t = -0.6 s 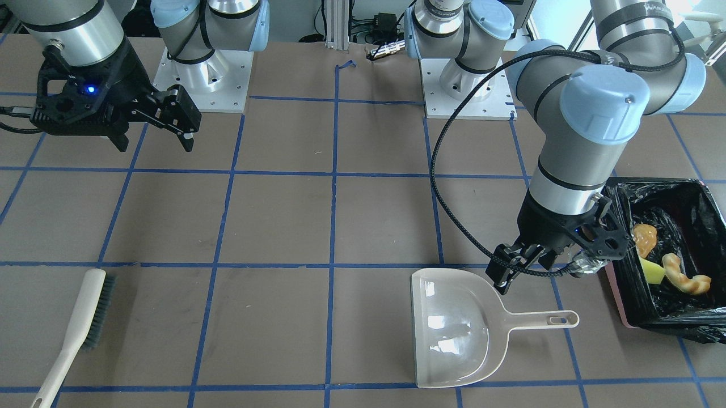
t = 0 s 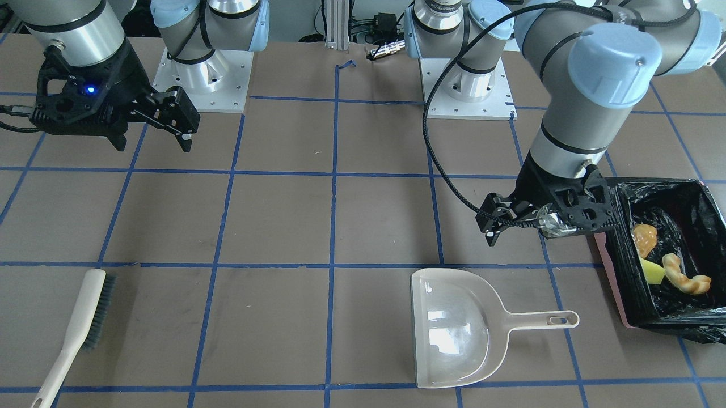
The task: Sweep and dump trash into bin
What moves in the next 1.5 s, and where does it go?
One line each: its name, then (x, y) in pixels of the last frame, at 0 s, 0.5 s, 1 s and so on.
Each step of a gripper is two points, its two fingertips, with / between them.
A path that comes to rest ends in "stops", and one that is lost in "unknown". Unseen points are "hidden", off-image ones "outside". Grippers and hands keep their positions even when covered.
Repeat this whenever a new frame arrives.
robot's left gripper: (542, 236)/(490, 243) (547, 183)/(493, 185) (530, 166)/(479, 169) (531, 167)/(478, 168)

